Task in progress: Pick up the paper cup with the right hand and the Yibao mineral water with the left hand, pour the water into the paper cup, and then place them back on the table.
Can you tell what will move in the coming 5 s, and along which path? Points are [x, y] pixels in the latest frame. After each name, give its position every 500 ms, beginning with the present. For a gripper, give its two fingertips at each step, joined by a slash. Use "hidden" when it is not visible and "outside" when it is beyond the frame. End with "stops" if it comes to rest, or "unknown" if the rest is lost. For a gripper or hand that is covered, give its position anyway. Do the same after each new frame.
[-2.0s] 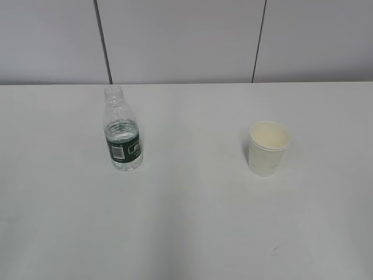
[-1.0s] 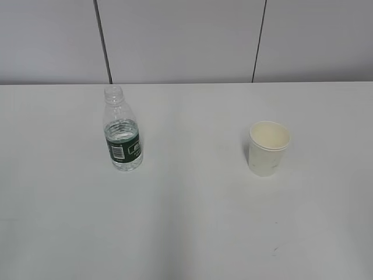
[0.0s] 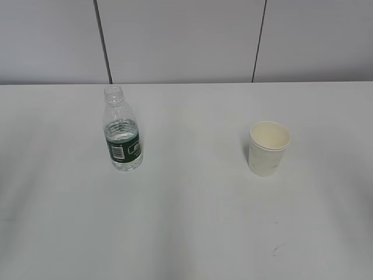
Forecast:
white paper cup: [268, 148] [268, 148] [268, 148] [268, 148] [268, 148] [268, 148] [268, 148] [266, 147] [265, 145] [263, 143] [262, 142]
robot's left gripper: outside outside outside/[12, 105] outside/[22, 103] outside/[24, 110] [26, 123]/[53, 133] [55, 132]/[78, 143] [60, 140]/[83, 150] [60, 140]/[83, 150] [64, 141]/[86, 152] [64, 141]/[86, 152]
robot's right gripper: outside outside [318, 143]/[352, 134] [293, 149]/[322, 146] [290, 170]/[318, 167] [286, 167]/[316, 163] [281, 162]/[311, 158] [262, 164]/[290, 160] [254, 160]/[281, 156] [250, 154]/[276, 150] [249, 153]/[275, 149]

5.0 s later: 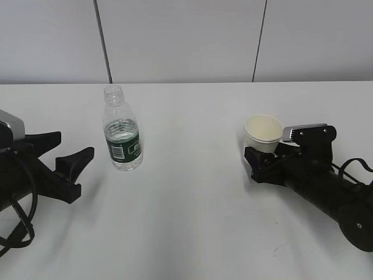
white paper cup: [262, 142] [262, 142] [262, 141] [260, 139] [258, 138] [256, 139] [253, 140] [253, 140] [253, 140] [249, 142] [235, 147]
robot's left gripper: [64, 141]/[86, 152] [64, 141]/[87, 152] [65, 141]/[87, 153] [65, 141]/[87, 153] [66, 142]/[88, 153] [71, 153]/[92, 165] [76, 148]/[103, 162] [95, 128]/[121, 141] [116, 128]/[139, 139] [124, 133]/[140, 141] [128, 133]/[141, 140]
robot's right gripper: [249, 153]/[275, 149] [249, 153]/[276, 149] [246, 145]/[274, 141] [246, 143]/[271, 139] [246, 143]/[270, 139] [246, 144]/[267, 140] [242, 146]/[263, 141] [241, 146]/[262, 141] [241, 146]/[262, 141] [241, 146]/[262, 141] [224, 154]/[243, 145]

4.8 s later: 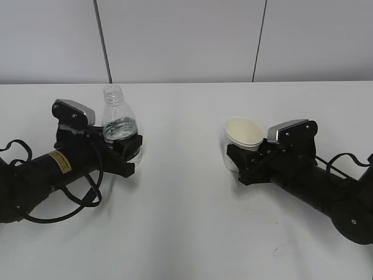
clear water bottle with green label: [121, 129] [126, 123] [125, 127] [124, 127] [124, 122] [125, 117] [121, 117] [118, 116] [116, 114] [113, 113] [112, 113]
white paper cup: [242, 145] [220, 153] [207, 154] [197, 153] [191, 151] [185, 150] [182, 148] [178, 149] [174, 149] [171, 150] [170, 152]
robot's left gripper: [126, 134]/[139, 141] [132, 126]/[144, 135] [128, 129]/[139, 142] [128, 131]/[137, 146] [124, 123]/[133, 139] [124, 118]/[130, 134] [118, 119]/[123, 135] [113, 118]/[117, 135] [111, 117]/[113, 133] [110, 114]/[111, 131] [109, 111]/[109, 128]
robot's right gripper: [232, 151]/[252, 144] [212, 160]/[229, 149] [201, 162]/[216, 150] [187, 158]/[200, 145] [179, 153]/[191, 140] [180, 155]/[192, 142] [178, 154]/[190, 141] [168, 156]/[179, 142] stops

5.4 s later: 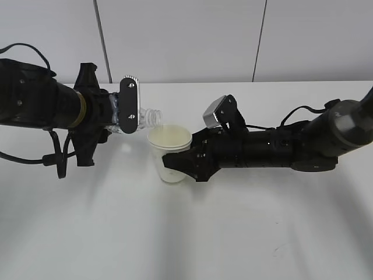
robot's left gripper: [109, 110]/[109, 127] [108, 108]/[107, 125] [111, 108]/[109, 125] [108, 105]/[105, 122] [106, 103]/[103, 120] [105, 103]/[102, 119] [104, 102]/[101, 118] [103, 101]/[100, 118] stops

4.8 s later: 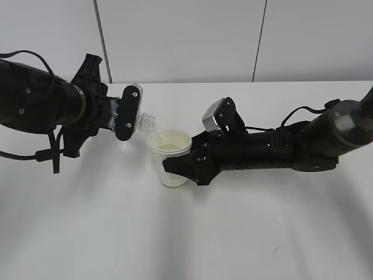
clear water bottle with green label: [109, 111] [109, 111] [112, 112] [111, 110] [114, 105] [109, 105] [98, 102] [93, 100] [86, 94] [92, 91] [95, 79]
white paper cup: [170, 157] [170, 157] [170, 157] [170, 157] [172, 155] [173, 149] [175, 146] [177, 143] [178, 141] stops
robot's left gripper: [103, 99]/[99, 116] [103, 99]/[99, 115] [106, 99]/[102, 115] [104, 98]/[102, 115] [107, 101]/[110, 117] [104, 103]/[114, 116] [92, 104]/[106, 113] [89, 105]/[102, 113] [83, 104]/[96, 111] [93, 96]/[105, 102] [102, 90]/[112, 95]
robot's right gripper: [168, 164]/[178, 149] [168, 164]/[178, 149] [168, 164]/[178, 149] [168, 164]/[179, 149] [168, 162]/[179, 147] [169, 154]/[181, 141] [171, 152]/[184, 140] [172, 147]/[185, 136] [172, 145]/[186, 134] stops

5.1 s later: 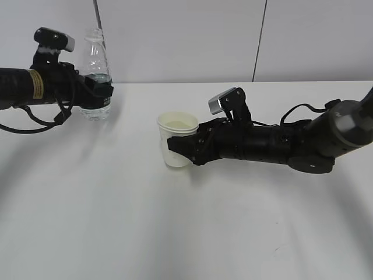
clear water bottle with green label: [96, 76] [97, 81] [100, 91] [100, 94] stops
white paper cup: [178, 139] [180, 134] [192, 124] [218, 113] [229, 110] [234, 111] [238, 111] stops
robot's left gripper: [101, 85]/[111, 90] [104, 89]/[114, 93] [107, 100]/[116, 104] stops
robot's right gripper: [172, 143]/[186, 133] [173, 139]/[188, 129] [179, 126]/[195, 119] [211, 114]/[227, 109] [225, 109]/[242, 103] [227, 116]/[245, 112] [229, 115]/[247, 111] [227, 116]/[250, 110] [228, 123]/[251, 118] [235, 121]/[258, 115] [246, 114]/[270, 106]

